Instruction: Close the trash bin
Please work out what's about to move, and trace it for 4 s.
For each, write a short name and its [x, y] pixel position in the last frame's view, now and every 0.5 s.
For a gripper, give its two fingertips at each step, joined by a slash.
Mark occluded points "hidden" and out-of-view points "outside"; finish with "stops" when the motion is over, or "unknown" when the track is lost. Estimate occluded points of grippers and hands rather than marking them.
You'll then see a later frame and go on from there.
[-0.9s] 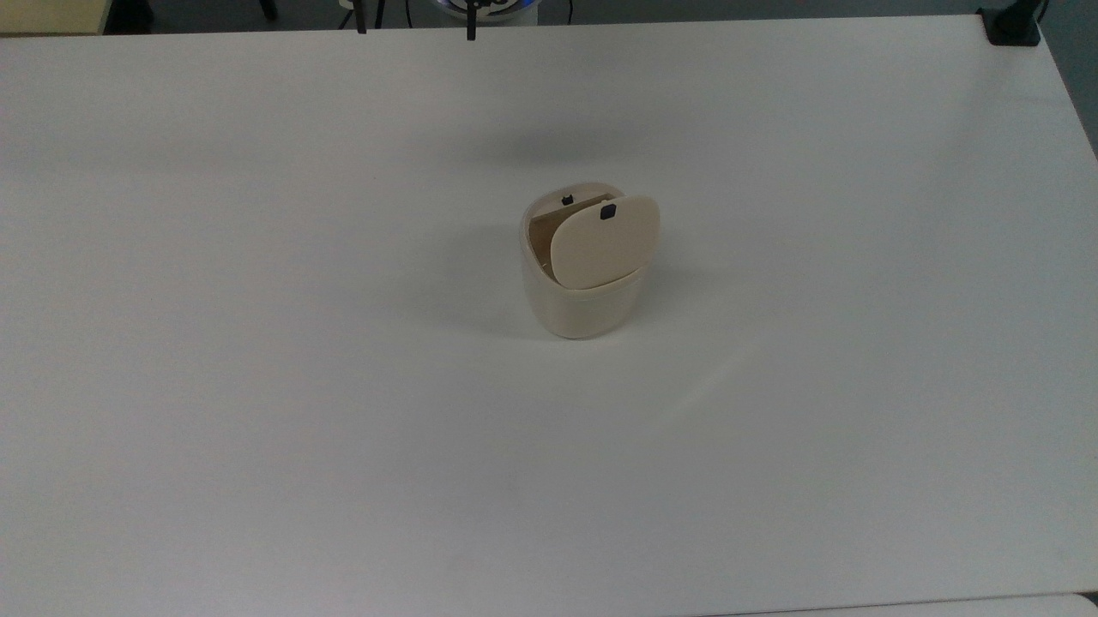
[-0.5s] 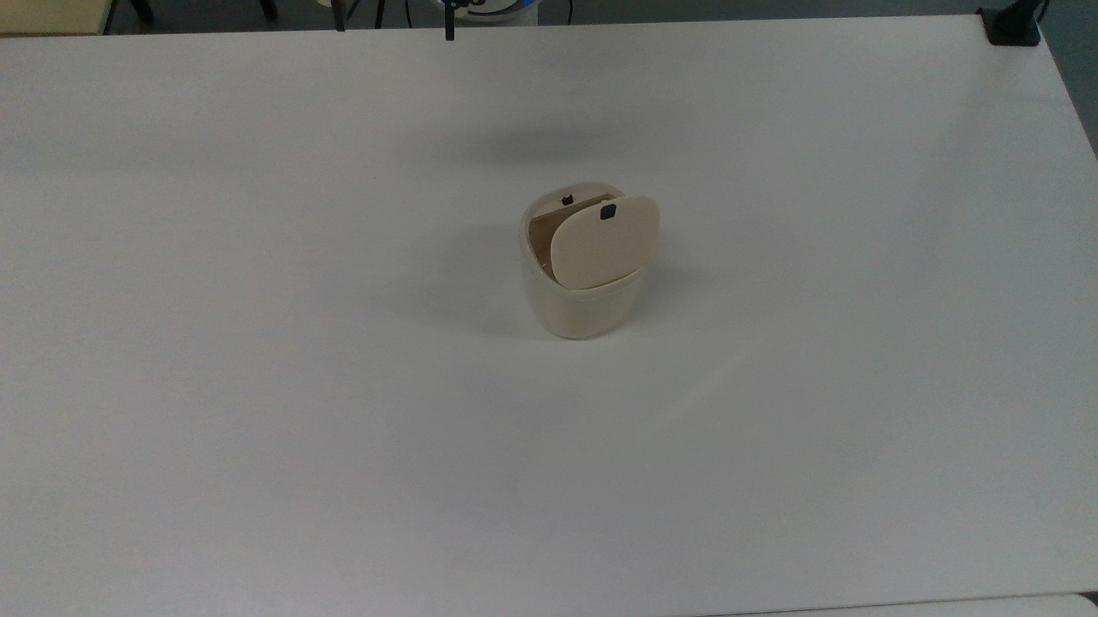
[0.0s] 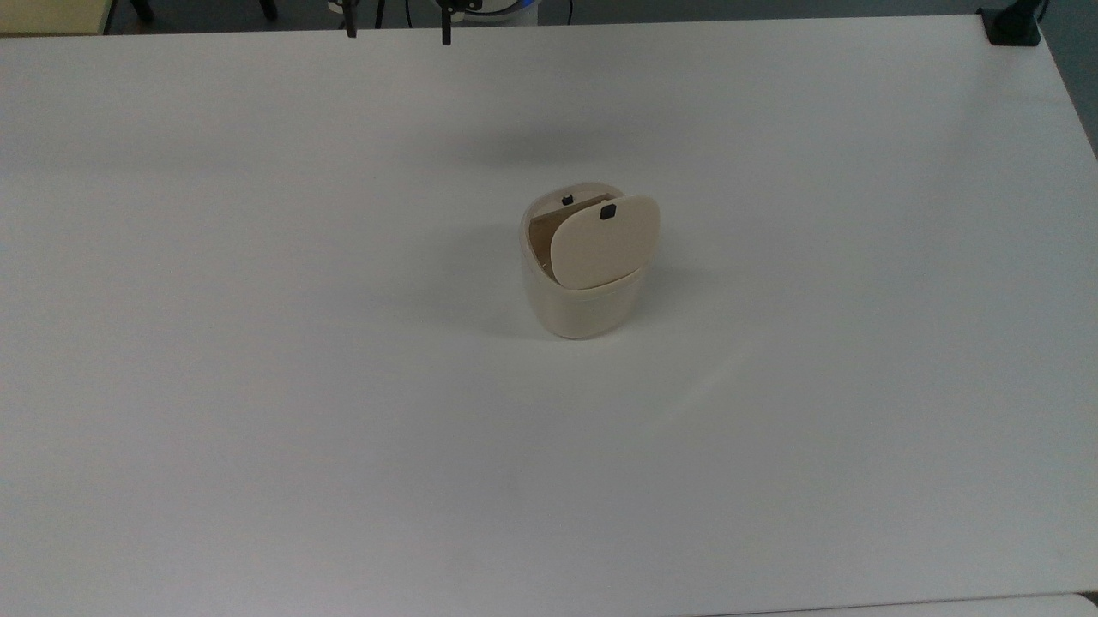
gripper: [355, 28]/[443, 37] [407, 62]/[409, 62] [503, 156]/[504, 156] [599, 221]/[600, 221] [609, 216]/[610, 216] [569, 195]/[570, 195] [566, 221]/[566, 221] [558, 211]/[559, 211] [462, 77]/[470, 77]

